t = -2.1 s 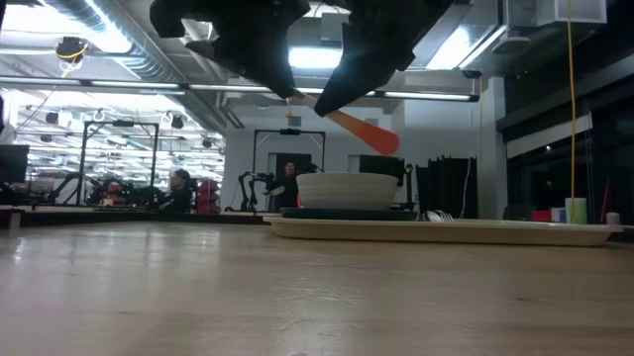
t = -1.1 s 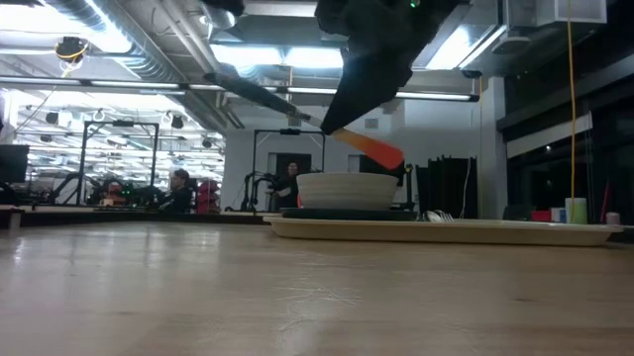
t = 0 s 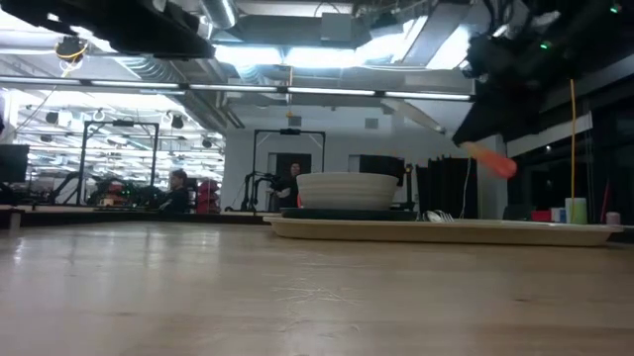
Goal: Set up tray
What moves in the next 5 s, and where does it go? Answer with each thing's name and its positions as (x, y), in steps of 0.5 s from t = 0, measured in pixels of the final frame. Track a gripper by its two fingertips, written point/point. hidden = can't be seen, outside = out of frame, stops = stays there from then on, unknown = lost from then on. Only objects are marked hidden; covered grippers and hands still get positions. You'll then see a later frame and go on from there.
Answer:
knife with orange handle: (451, 136) (485, 149) (509, 162) (500, 165) (496, 194) (497, 206) (496, 217) (494, 221) stops
robot's left gripper: (211, 53)/(202, 51) (227, 59)/(221, 57) (231, 64)/(226, 64) (233, 68)/(230, 69) (232, 71)/(229, 71) (231, 74)/(227, 75) stops
robot's right gripper: (450, 142)/(451, 142) (491, 158)/(492, 159) (509, 164)/(511, 165) (500, 166)/(502, 167) (497, 196)/(499, 196) (501, 212)/(503, 213) (498, 221)/(499, 222) (495, 227)/(497, 228) (495, 229)/(497, 230) stops

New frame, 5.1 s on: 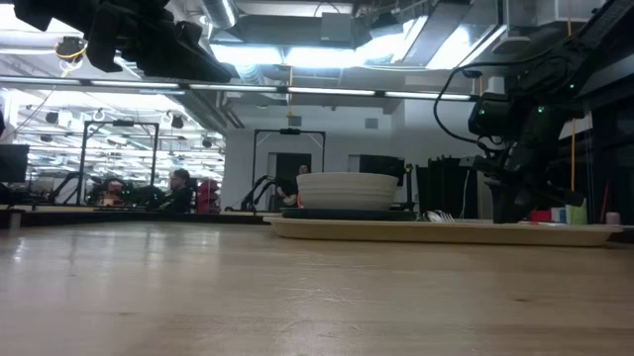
robot's left gripper: (229, 78)/(225, 79) (229, 78)/(225, 79) (229, 78)/(226, 79) (229, 78)/(226, 79) (228, 76)/(224, 77) (230, 73)/(227, 74) (240, 46)/(240, 46) (222, 55)/(222, 55) (186, 60)/(186, 60) (183, 90)/(183, 90) (185, 94)/(185, 94)
robot's right gripper: (495, 230)/(502, 232) (495, 230)/(502, 232) (495, 230)/(502, 232) (495, 229)/(501, 231) (497, 223)/(503, 226) (493, 180)/(498, 182) (496, 117)/(497, 117) (453, 107)/(453, 108) (445, 88)/(445, 88) (458, 92)/(458, 92) (508, 78)/(507, 78)

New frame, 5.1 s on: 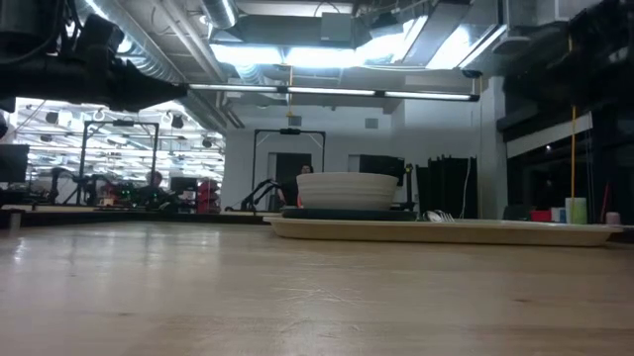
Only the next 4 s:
robot's right gripper: (506, 84)/(505, 85) (514, 82)/(513, 83) (521, 84)/(520, 85) (515, 69)/(514, 70) stops

